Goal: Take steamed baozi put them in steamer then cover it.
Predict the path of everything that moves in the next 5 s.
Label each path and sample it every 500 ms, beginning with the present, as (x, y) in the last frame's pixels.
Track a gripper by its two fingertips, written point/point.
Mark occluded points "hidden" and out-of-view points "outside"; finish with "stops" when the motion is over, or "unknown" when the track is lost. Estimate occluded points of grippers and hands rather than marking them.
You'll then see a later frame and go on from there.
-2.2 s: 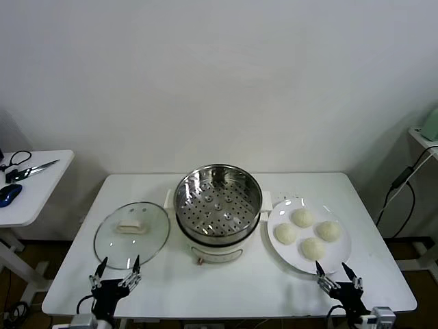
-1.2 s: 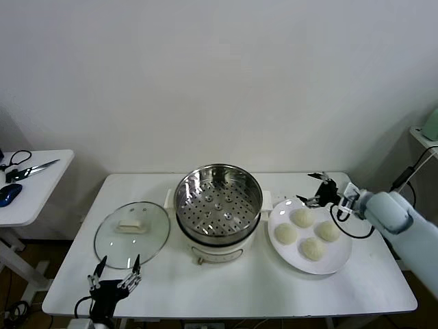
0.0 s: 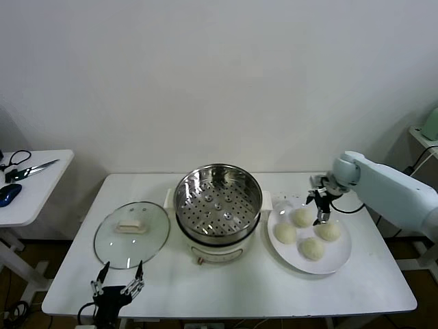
white baozi: (302, 218) (302, 217) (299, 200) (269, 173) (232, 172) (219, 186) stops
robot's right gripper: (306, 206)/(312, 227) (303, 209)/(307, 226) (297, 183)/(303, 200) (240, 155)/(258, 169) (211, 177)/(231, 181) (209, 186)/(228, 188) (206, 183)/(229, 187) (252, 164)/(275, 179) (297, 198)/(311, 222) (296, 217)/(302, 241) (289, 220)/(292, 243)

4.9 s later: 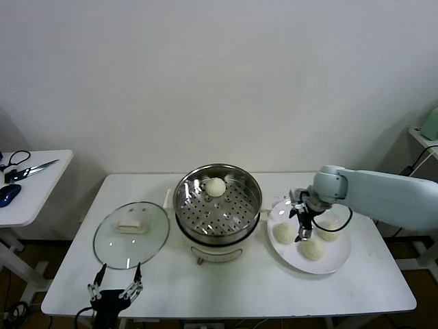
white baozi: (285, 233) (284, 233) (286, 226) (293, 188) (244, 175) (210, 189) (196, 201) stops
robot's right gripper: (290, 219)/(294, 243) (286, 223)/(289, 243) (292, 211)/(295, 230) (287, 167)/(292, 188) (226, 168)/(231, 189) (198, 189)/(203, 208) (194, 191)/(199, 213) (228, 175)/(237, 198) (302, 202)/(311, 227) (313, 228)/(320, 253) (315, 236)/(320, 261)

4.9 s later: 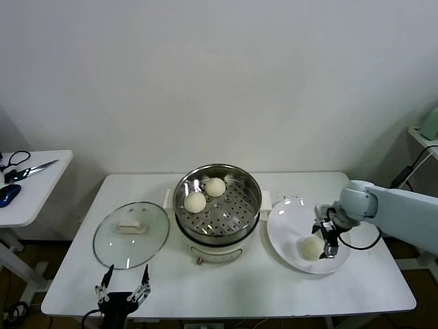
white baozi: (313, 248) (312, 248) (314, 224) (277, 172) (227, 201) (216, 221) stops
robot's right gripper: (315, 236)/(321, 261) (313, 239)/(317, 260) (312, 205)/(319, 225) (256, 158)/(274, 175) (213, 204)/(236, 212) (206, 221)/(229, 225) (203, 218)/(229, 223) (252, 173)/(275, 189) (319, 186)/(331, 209) (332, 210)/(341, 233) (329, 218)/(336, 240)

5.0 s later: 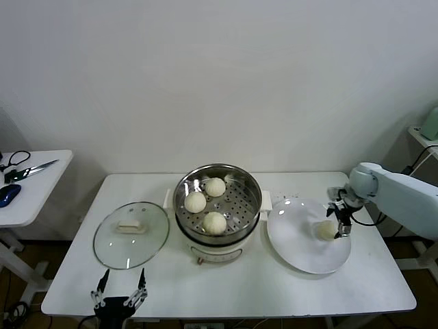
white baozi: (328, 230) (325, 226) (312, 201) (269, 172) (236, 186) (237, 197) (237, 204) stops
robot's left gripper: (109, 268)/(143, 267) (108, 268)/(142, 266) (112, 265)/(145, 264) (110, 262)/(145, 262) (107, 263)/(141, 262) (107, 263)/(141, 262) (105, 263)/(139, 262) (101, 260)/(136, 257) (105, 246)/(139, 248) (106, 238)/(140, 244) (97, 225)/(125, 238)
robot's right gripper: (329, 218)/(336, 240) (326, 219)/(331, 237) (310, 183)/(316, 201) (251, 158)/(257, 178) (237, 182)/(244, 201) (237, 195)/(244, 213) (234, 188)/(241, 211) (236, 150)/(230, 174) (292, 139)/(274, 156) (339, 189)/(315, 198) (345, 239)/(319, 243)

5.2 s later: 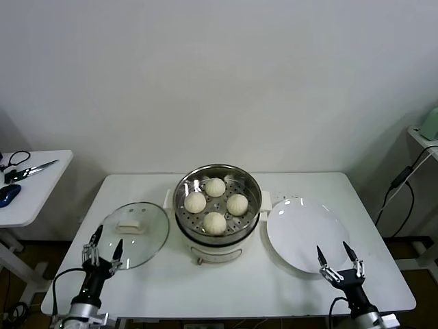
glass lid with white handle: (131, 235) (131, 235) (131, 235) (131, 235) (130, 235) (122, 225) (124, 197) (161, 187) (207, 191) (221, 195) (219, 199)
robot's left gripper: (103, 225)/(123, 238) (111, 221)/(121, 235) (116, 212)/(124, 227) (119, 212)/(124, 222) (121, 217)/(122, 219) (113, 208)/(114, 209) (98, 174)/(99, 176) (143, 162)/(145, 164) (195, 166)/(196, 168) (214, 173)/(214, 175) (211, 175)/(211, 177)
robot's right gripper: (343, 248)/(316, 251) (345, 258)/(318, 260) (345, 262)/(317, 264) (343, 261)/(316, 263) (344, 261)/(316, 262) (346, 258)/(318, 258) (346, 256)/(318, 256) (343, 254)/(315, 255) (342, 251)/(314, 252) stops

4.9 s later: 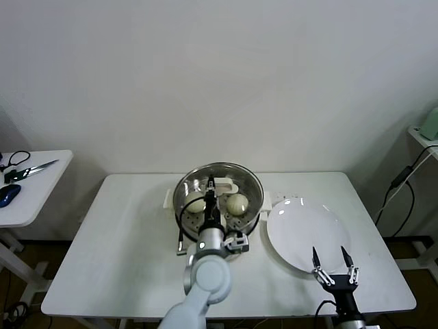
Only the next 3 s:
robot's left gripper: (212, 175)/(212, 177) (211, 177)/(212, 178) (209, 178)/(209, 180) (211, 177)/(214, 188) (199, 179)/(213, 199) (141, 196)/(172, 207) (112, 232)/(144, 232)
robot's right gripper: (340, 251)/(312, 251) (339, 252)/(311, 253) (338, 252)/(310, 253) (338, 250)/(310, 250) (340, 250)/(312, 248) (333, 251)/(306, 251) (327, 251)/(300, 251)

